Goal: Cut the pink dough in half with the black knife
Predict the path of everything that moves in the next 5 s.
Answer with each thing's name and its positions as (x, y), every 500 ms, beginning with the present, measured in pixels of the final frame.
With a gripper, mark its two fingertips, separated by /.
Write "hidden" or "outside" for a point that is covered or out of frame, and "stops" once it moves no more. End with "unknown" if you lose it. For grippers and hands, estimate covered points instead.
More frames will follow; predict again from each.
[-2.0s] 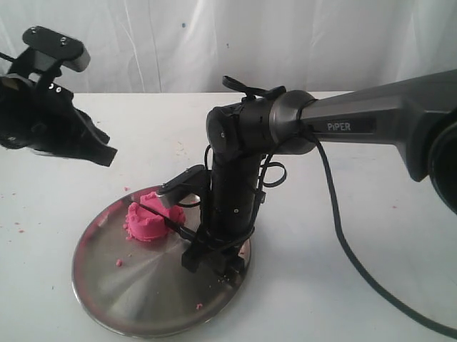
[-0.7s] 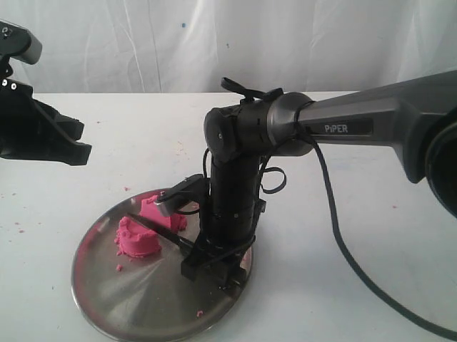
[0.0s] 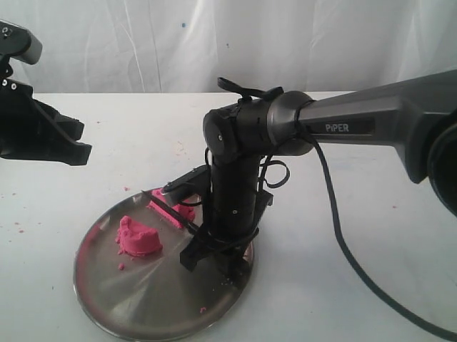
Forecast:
black knife: (191, 227) (193, 219) (195, 210) (199, 206) (203, 217) (200, 244) stops
robot's left gripper: (78, 129)/(81, 130) (78, 130)/(81, 131) (78, 130)/(81, 130) (78, 130)/(81, 130) (78, 130)/(81, 130) (78, 129)/(81, 130) (79, 129)/(82, 130) (79, 127)/(82, 128) (79, 127)/(82, 127) (79, 126)/(82, 127) (66, 140)/(69, 141)
robot's right gripper: (225, 269)/(234, 261) (219, 251)/(228, 243) (221, 236)/(230, 228) (201, 242)/(213, 241) (201, 257)/(213, 257) (199, 271)/(218, 270) (194, 272)/(222, 267) (231, 225)/(256, 216) (195, 258)/(216, 246) (202, 231)/(221, 219) (345, 173)/(345, 173)

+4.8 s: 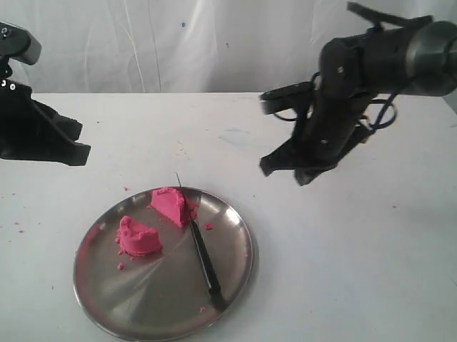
robot's left gripper: (76, 130)/(79, 130) outside outside outside outside outside outside outside outside outside outside
robot's right gripper: (298, 182)/(299, 182) (429, 143)/(429, 143) outside outside outside outside outside outside stops

